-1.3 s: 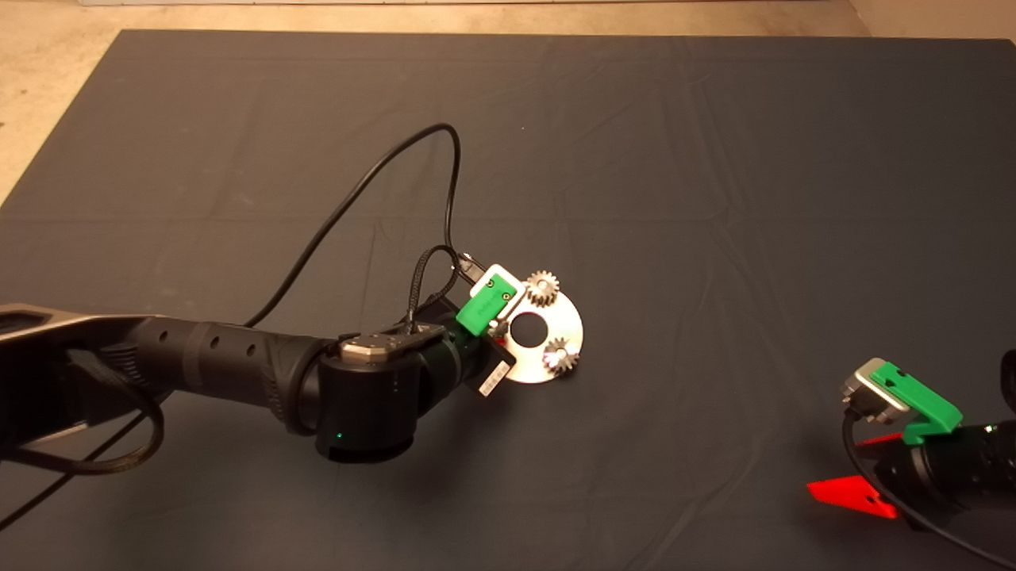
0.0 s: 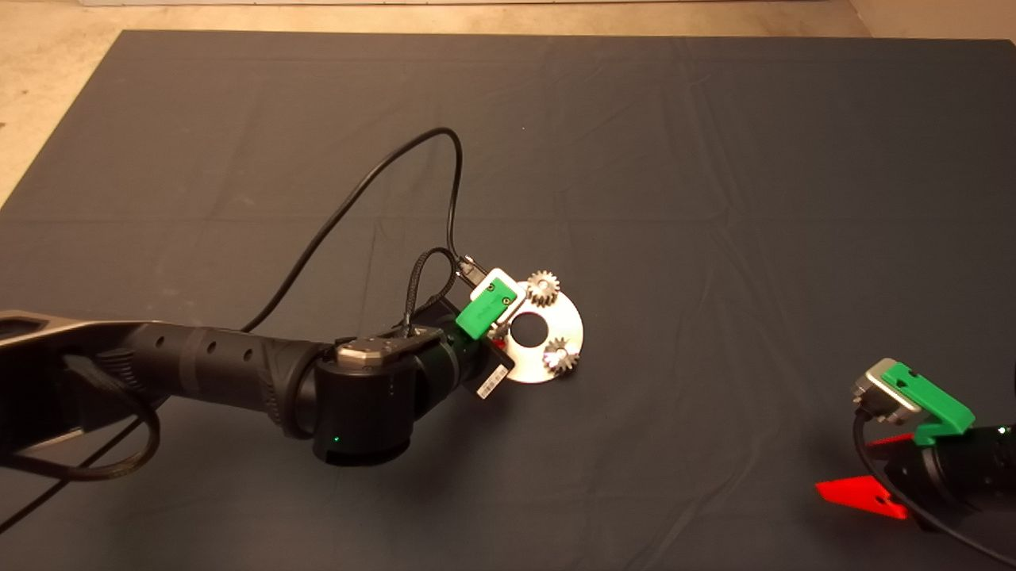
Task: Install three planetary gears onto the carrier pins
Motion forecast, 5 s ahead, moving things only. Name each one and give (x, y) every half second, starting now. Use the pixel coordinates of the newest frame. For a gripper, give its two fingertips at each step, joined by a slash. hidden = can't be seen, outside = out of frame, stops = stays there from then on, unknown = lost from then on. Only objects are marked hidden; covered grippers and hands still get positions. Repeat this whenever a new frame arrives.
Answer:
robot's left gripper: (482, 327)/(494, 337) (481, 326)/(492, 336) (477, 327)/(488, 337) (477, 327)/(489, 337) (476, 326)/(488, 336) (476, 326)/(488, 337) (476, 325)/(490, 337) (472, 322)/(492, 341) (459, 325)/(486, 350) (434, 362)/(468, 392) (422, 434)/(469, 460)
robot's right gripper: (823, 483)/(859, 452) (826, 484)/(863, 453) (826, 484)/(862, 453) (829, 484)/(865, 453) (837, 484)/(873, 453) (837, 484)/(873, 453) (846, 490)/(883, 459) (842, 489)/(877, 458) (844, 496)/(879, 464) (840, 497)/(874, 464) (729, 511)/(755, 470)

